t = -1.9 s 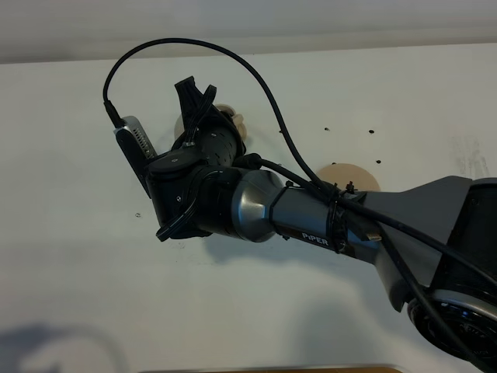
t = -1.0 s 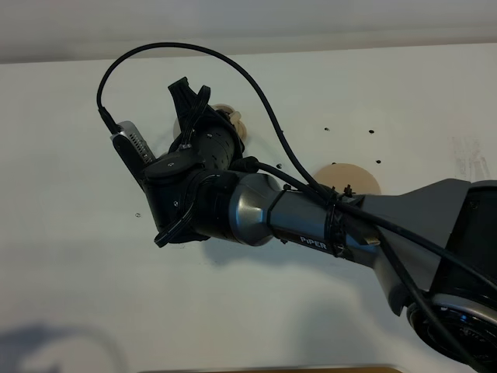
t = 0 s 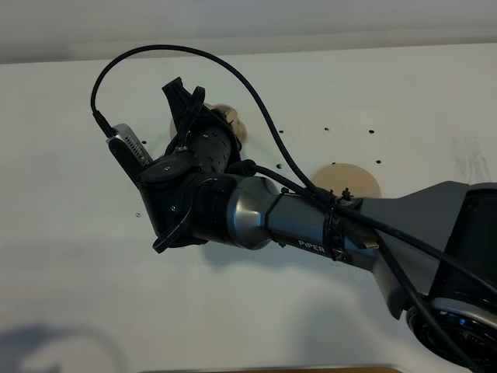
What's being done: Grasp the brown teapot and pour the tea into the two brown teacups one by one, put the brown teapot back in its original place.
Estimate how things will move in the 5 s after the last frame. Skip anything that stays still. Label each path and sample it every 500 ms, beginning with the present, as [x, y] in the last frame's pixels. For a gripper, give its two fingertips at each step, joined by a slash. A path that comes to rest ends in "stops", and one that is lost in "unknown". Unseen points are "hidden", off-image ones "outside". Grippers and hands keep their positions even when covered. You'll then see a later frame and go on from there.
brown teapot: [205, 136] [206, 135] [205, 133] [207, 136] [210, 138] [207, 141] [220, 117] [221, 157] [232, 172] [234, 156] [303, 153]
black robot gripper: [200, 141]/[207, 152] [200, 140]/[208, 152] [200, 138]/[207, 150] [202, 141]/[210, 153] [204, 145]/[212, 156] [206, 149]/[214, 161] [240, 127]/[234, 139] [251, 165]/[241, 173] [261, 179]/[251, 187] [265, 164]/[255, 173] [330, 167]/[319, 174]

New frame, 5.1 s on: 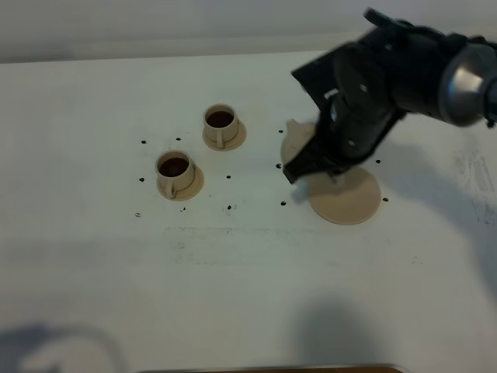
brown teapot: [314, 153] [345, 171] [347, 176] [348, 183] [348, 187] stops
black robot gripper: [341, 167]/[329, 174] [369, 189]/[356, 194] [370, 195]/[358, 200] [371, 201]/[359, 206] [372, 205]/[360, 210] outside outside outside outside outside outside

